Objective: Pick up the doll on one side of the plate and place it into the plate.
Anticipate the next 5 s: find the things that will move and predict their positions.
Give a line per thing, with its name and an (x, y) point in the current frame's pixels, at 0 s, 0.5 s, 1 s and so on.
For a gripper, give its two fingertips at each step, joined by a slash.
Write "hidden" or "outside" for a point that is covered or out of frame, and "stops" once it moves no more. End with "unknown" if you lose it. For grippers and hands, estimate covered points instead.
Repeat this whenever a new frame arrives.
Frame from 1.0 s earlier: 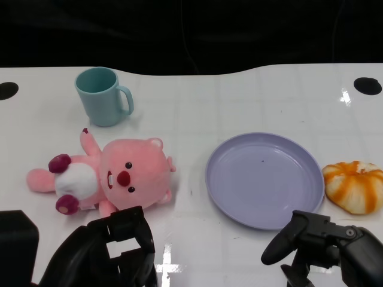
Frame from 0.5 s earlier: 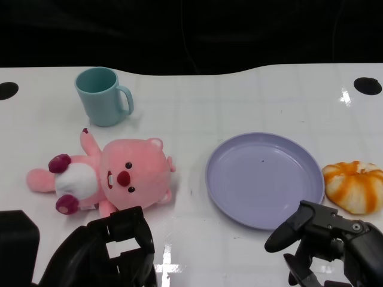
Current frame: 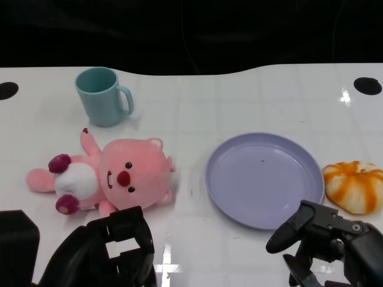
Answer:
pink plush doll: (109, 176) (109, 176) (109, 176) (109, 176) (109, 176) (109, 176) (109, 176) (110, 170) (119, 167) (129, 164) (140, 162)
left gripper: (156, 286)/(151, 252) (158, 286)/(157, 243) (156, 234)/(161, 188) (137, 203)/(133, 123) (124, 201)/(122, 125) (111, 198)/(110, 128) (98, 195)/(101, 143) (93, 190)/(102, 150) (101, 185)/(111, 146) (112, 181)/(122, 139) (122, 176)/(132, 133)
right gripper: (284, 255)/(267, 251) (281, 258)/(265, 254) (279, 258)/(263, 253) (278, 257)/(262, 253) (277, 258)/(261, 254) (276, 260)/(260, 256) (275, 261)/(259, 257) (275, 265)/(258, 260) (273, 265)/(257, 260) (272, 264)/(255, 259) (271, 263)/(254, 258)

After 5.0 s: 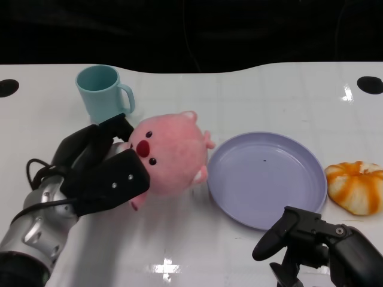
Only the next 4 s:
pink plush doll: (140, 162) (206, 145) (248, 146) (265, 161) (262, 175) (260, 180) stops
left gripper: (122, 176)/(132, 133) (186, 160)/(199, 114) (227, 163)/(236, 119) (242, 171)/(254, 122) (238, 175)/(256, 119) (230, 174)/(248, 121) (218, 169)/(233, 127) (195, 218)/(206, 176) (171, 266)/(179, 224)
right gripper: (271, 263)/(254, 258) (270, 267)/(253, 261) (268, 275)/(251, 269) (268, 278)/(250, 272) (271, 278)/(253, 272) (273, 277)/(255, 271) (275, 276)/(257, 270) stops

